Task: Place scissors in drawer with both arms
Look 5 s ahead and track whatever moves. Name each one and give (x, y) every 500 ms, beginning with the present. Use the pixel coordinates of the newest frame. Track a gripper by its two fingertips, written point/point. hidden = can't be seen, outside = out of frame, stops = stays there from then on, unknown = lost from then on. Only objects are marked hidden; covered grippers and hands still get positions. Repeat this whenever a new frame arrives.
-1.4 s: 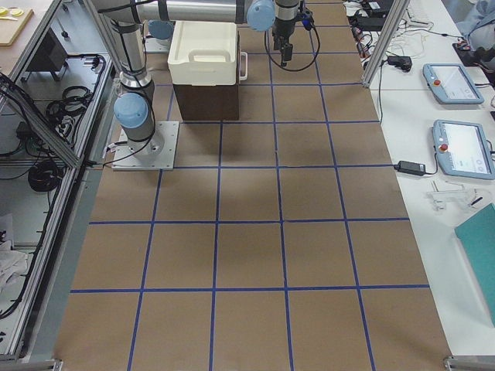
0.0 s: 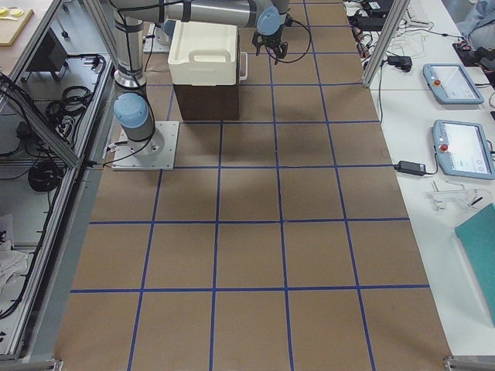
robot's left gripper: outside outside (287, 5)/(273, 5) (290, 10)/(276, 10) (291, 14)/(277, 14) (290, 15)/(278, 15) (287, 15)/(282, 15) (287, 11)/(282, 10) (283, 2)/(278, 1) stops
robot's right gripper: (258, 56)/(275, 64) (254, 61)/(273, 66) (250, 63)/(268, 67) (246, 64)/(265, 69) (245, 64)/(263, 70) (245, 65)/(262, 71) (244, 66)/(262, 72) (244, 68)/(262, 75) stops

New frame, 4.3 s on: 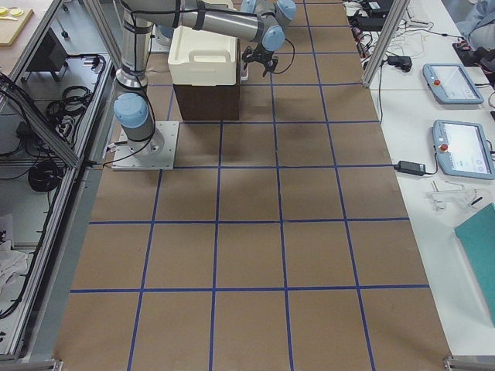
wooden drawer with white handle: (221, 69) (223, 69) (228, 69) (232, 69) (238, 69) (243, 69) (248, 70) (253, 70) (258, 70) stops
robot's right gripper: (245, 70)/(262, 76) (247, 70)/(264, 75) (250, 70)/(268, 75) (256, 71)/(274, 75) (263, 70)/(281, 73) (268, 71)/(286, 73) (272, 72)/(290, 74) (277, 72)/(296, 74) (283, 72)/(301, 73) (284, 71)/(302, 72) (283, 62)/(303, 64)

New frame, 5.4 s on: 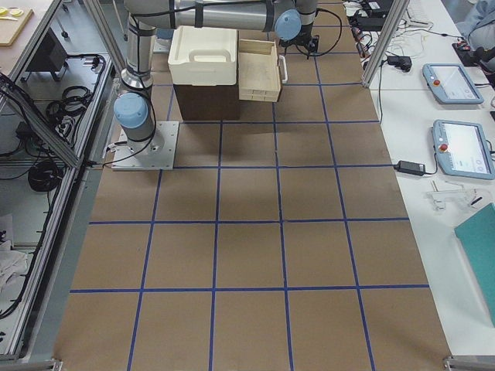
orange-handled scissors: hidden hidden hidden hidden hidden (257, 53) (257, 56) (258, 61) stops
robot's left gripper: (284, 7)/(279, 6) (283, 16)/(277, 15) (275, 24)/(268, 23) (268, 37)/(262, 36) (263, 47)/(257, 45) (260, 56)/(254, 55) (260, 58)/(254, 56) (264, 52)/(254, 51) (275, 27)/(264, 30) outside/(272, 8) outside
robot's right gripper: (286, 54)/(307, 58) (285, 50)/(305, 59) (280, 41)/(292, 56) (271, 39)/(279, 55) (267, 39)/(272, 55) (267, 40)/(271, 56) (267, 45)/(270, 60) (263, 40)/(266, 55) (254, 37)/(256, 52) (256, 38)/(258, 53) (262, 34)/(265, 50)

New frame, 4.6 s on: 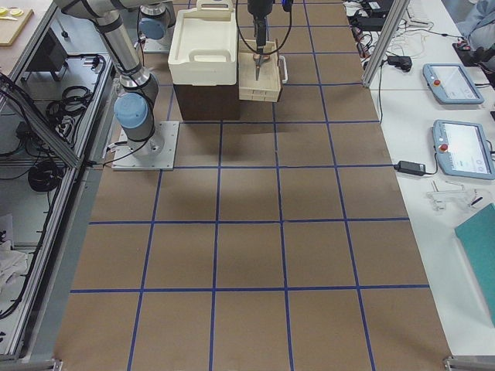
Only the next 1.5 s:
robot's left gripper: outside/(272, 5) outside outside outside
robot's right gripper: (258, 38)/(260, 53) (263, 34)/(266, 50) (270, 41)/(274, 56) (270, 46)/(274, 61)

